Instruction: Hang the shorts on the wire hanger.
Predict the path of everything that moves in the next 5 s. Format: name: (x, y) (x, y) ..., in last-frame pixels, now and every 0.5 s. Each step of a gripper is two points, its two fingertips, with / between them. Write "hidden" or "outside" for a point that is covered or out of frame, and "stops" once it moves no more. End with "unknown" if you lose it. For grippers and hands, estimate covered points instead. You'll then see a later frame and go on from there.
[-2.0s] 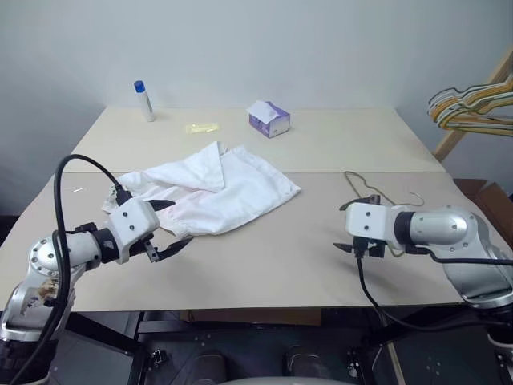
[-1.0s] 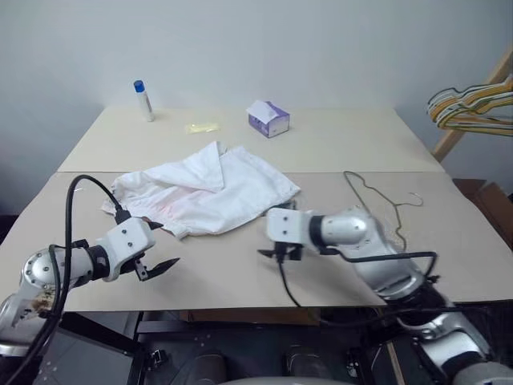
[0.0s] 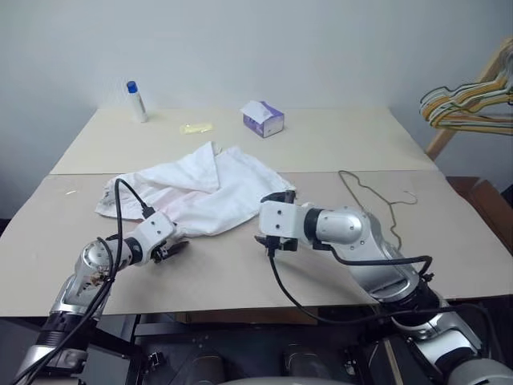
white shorts: (200, 191) (216, 197) (232, 202) (239, 205) (235, 205) (235, 205) (235, 204) (241, 201) (264, 204) (264, 204) (256, 204)
green wire hanger: (379, 209) (377, 208) (374, 207) (367, 203) (363, 201) (363, 201) (363, 201) (363, 201) (366, 202) (364, 201) (352, 196)
left gripper: (176, 224)/(189, 242) (223, 226)/(231, 237) (270, 229)/(273, 231) (282, 213)/(294, 235) (195, 178)/(216, 206) (172, 188)/(193, 216) (159, 196)/(181, 223) (151, 201)/(172, 227) (170, 193)/(187, 224) (231, 181)/(235, 214) (256, 185)/(259, 215)
right gripper: (260, 201)/(254, 237) (297, 195)/(287, 227) (335, 188)/(320, 217) (341, 191)/(328, 220) (295, 205)/(282, 241) (246, 229)/(238, 255) (213, 245)/(209, 257) (204, 252)/(204, 257) (287, 263)/(286, 267) (286, 261)/(285, 265) (283, 260)/(282, 265)

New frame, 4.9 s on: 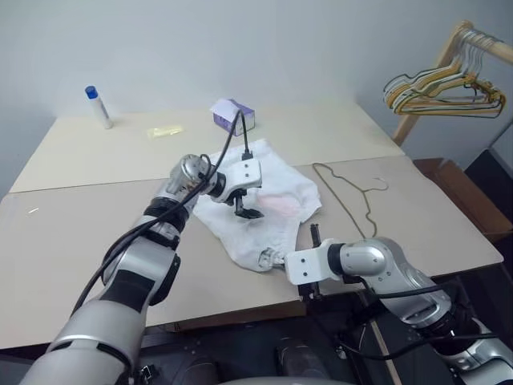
white shorts: (257, 205) (251, 204) (252, 203) (253, 202) (251, 201) (244, 208) (242, 211) (249, 213) (258, 214) stops
green wire hanger: (354, 197) (346, 194) (349, 195) (351, 196) (357, 199) (366, 205) stops
left gripper: (261, 185)/(264, 216) (240, 185)/(240, 214) (227, 192)/(231, 213) (216, 198)/(219, 202) (184, 188)/(187, 191) (139, 198)/(143, 200) (128, 190)/(157, 187) (163, 186)/(189, 209) (184, 239)/(188, 276) (179, 242)/(180, 277) (170, 245)/(170, 269)
right gripper: (284, 261)/(283, 265) (281, 259)/(280, 264) (279, 257)/(278, 262) (277, 257)/(276, 261) (276, 257)/(275, 261) (276, 257)/(275, 261) (279, 259)/(278, 263) (305, 256)/(306, 260) (323, 253)/(328, 262) (317, 246)/(332, 275) (314, 225)/(322, 260)

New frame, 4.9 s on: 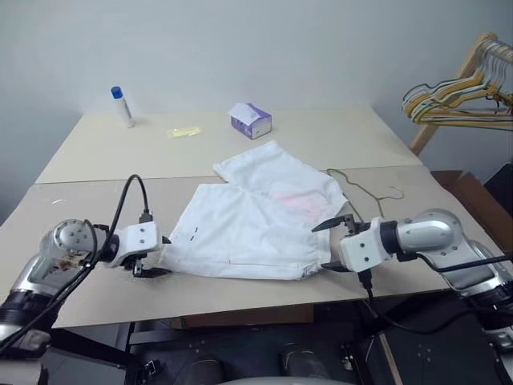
white shorts: (256, 216) (254, 216) (245, 228) (239, 236) (235, 237) (227, 238) stops
green wire hanger: (368, 205) (363, 202) (362, 201) (360, 200) (355, 199) (347, 196) (338, 195) (330, 178) (285, 138) (234, 109) (223, 114)
left gripper: (172, 243)/(172, 272) (163, 254)/(165, 259) (157, 281)/(158, 285) (152, 284)/(151, 303) (180, 234)/(180, 277) (215, 210)/(221, 254) (227, 207)/(234, 251) (223, 179)/(239, 207) (221, 138)/(235, 146) (217, 113)/(221, 112) (210, 114)/(213, 115)
right gripper: (311, 231)/(321, 265) (325, 202)/(329, 237) (326, 194)/(326, 225) (336, 189)/(330, 217) (350, 195)/(336, 216) (343, 216)/(333, 226) (343, 222)/(339, 226) (340, 205)/(337, 208) (303, 182)/(300, 186) (263, 172)/(261, 175) (255, 179)/(253, 182)

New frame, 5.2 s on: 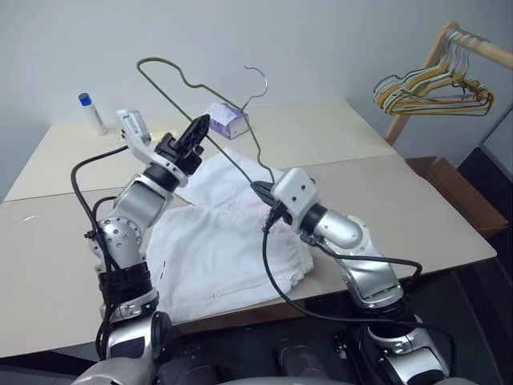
green wire hanger: (219, 116) (220, 123) (176, 84) (192, 91) (195, 92) (197, 98) (227, 79) (351, 147) (374, 226) (378, 241) (362, 241)
left gripper: (207, 115)/(210, 116) (211, 120)/(214, 122) (148, 80)/(152, 83) (166, 90)/(170, 92) (169, 91)/(172, 93) (173, 95)/(177, 98) (201, 122)/(199, 136) (224, 181)/(239, 207) (231, 197)/(244, 226) (231, 202)/(243, 231) (230, 205)/(243, 234)
right gripper: (252, 181)/(250, 184) (266, 162)/(240, 195) (294, 191)/(291, 213) (248, 197)/(245, 216) (242, 201)/(240, 219) (238, 210)/(236, 214) (246, 190)/(244, 194) (349, 221)/(347, 225) (387, 290)/(385, 293) (392, 301)/(390, 305) (382, 302)/(381, 306)

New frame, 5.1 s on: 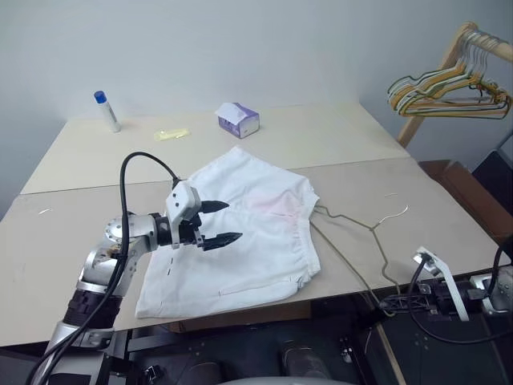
white shorts: (234, 235) (235, 235) (231, 236) (225, 236) (221, 240) (218, 241) (217, 241) (215, 241) (210, 238) (203, 240) (203, 239)
green wire hanger: (358, 241) (341, 221) (315, 205) (286, 188) (260, 187) (244, 195) (240, 196) (239, 192) (236, 178) (237, 175) (236, 172)
left gripper: (229, 205)/(243, 234) (229, 205)/(243, 233) (211, 168)/(226, 204) (190, 122)/(207, 165) (184, 119)/(196, 161) (202, 167)/(200, 202) (209, 185)/(208, 204) (205, 191)/(208, 195) (202, 181)/(206, 184) (203, 178)/(207, 181) (200, 175)/(204, 179)
right gripper: (380, 302)/(378, 306) (363, 275)/(362, 279) (344, 252)/(342, 256) (326, 227)/(325, 231) (310, 216)/(308, 220) (298, 218)/(297, 222) (296, 218)/(294, 222) (304, 207)/(299, 215) (330, 178)/(312, 197) (292, 223)/(280, 236) (285, 230)/(284, 233)

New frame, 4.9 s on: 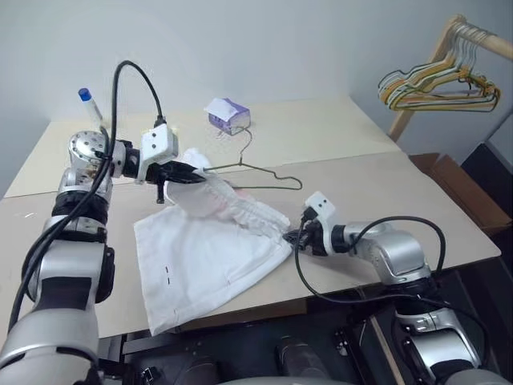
white shorts: (203, 239) (217, 233) (236, 226) (242, 222) (242, 223) (243, 224) (244, 224) (248, 225) (272, 220) (321, 210) (371, 199)
green wire hanger: (237, 172) (234, 174) (233, 175) (232, 174) (232, 173) (233, 173) (234, 174) (244, 173) (285, 164) (352, 158) (418, 151)
left gripper: (203, 176)/(207, 180) (198, 175)/(202, 179) (195, 176)/(199, 180) (194, 176)/(198, 180) (194, 176)/(198, 180) (195, 175)/(199, 179) (197, 171)/(201, 180) (191, 145)/(198, 170) (184, 117)/(197, 158) (202, 126)/(216, 167) (220, 135)/(235, 177)
right gripper: (285, 233)/(282, 237) (290, 205)/(288, 208) (297, 173)/(294, 177) (289, 161)/(285, 168) (283, 165)/(277, 181) (279, 172)/(274, 188) (275, 186)/(272, 190) (285, 190)/(282, 193) (321, 181)/(319, 184) (377, 164)/(374, 168) (432, 147)/(429, 151)

